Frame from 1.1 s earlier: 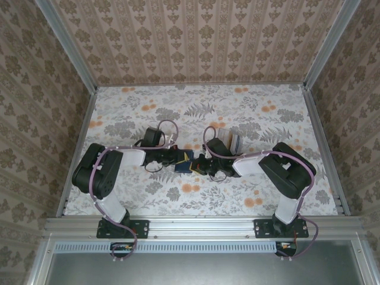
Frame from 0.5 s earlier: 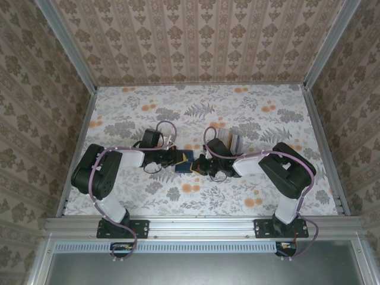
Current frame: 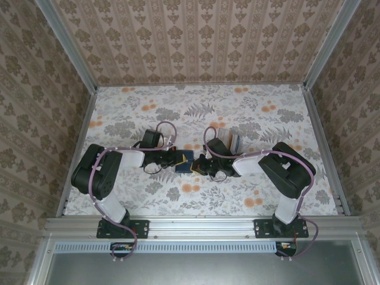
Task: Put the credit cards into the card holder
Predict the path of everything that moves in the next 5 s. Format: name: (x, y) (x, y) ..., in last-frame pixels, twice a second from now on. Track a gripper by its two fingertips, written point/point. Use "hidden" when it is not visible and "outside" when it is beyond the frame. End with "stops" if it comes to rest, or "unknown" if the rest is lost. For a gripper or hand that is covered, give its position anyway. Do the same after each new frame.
robot's left gripper: (185, 161)/(185, 160) (184, 161)/(184, 161) (184, 161)/(184, 161) (184, 161)/(184, 161) (184, 161)/(184, 161) (183, 158)/(184, 157) (156, 127)/(173, 126) (140, 135)/(162, 144) (113, 143)/(135, 143) (114, 137)/(134, 136) (118, 135)/(138, 136)
robot's right gripper: (192, 169)/(192, 169) (191, 168)/(193, 169) (189, 157)/(190, 157) (186, 159)/(187, 160) (187, 159)/(187, 160) (190, 159)/(193, 160) (212, 119)/(233, 117) (256, 139)/(282, 138) (266, 145)/(288, 147) (256, 138)/(277, 138) (256, 129)/(277, 130)

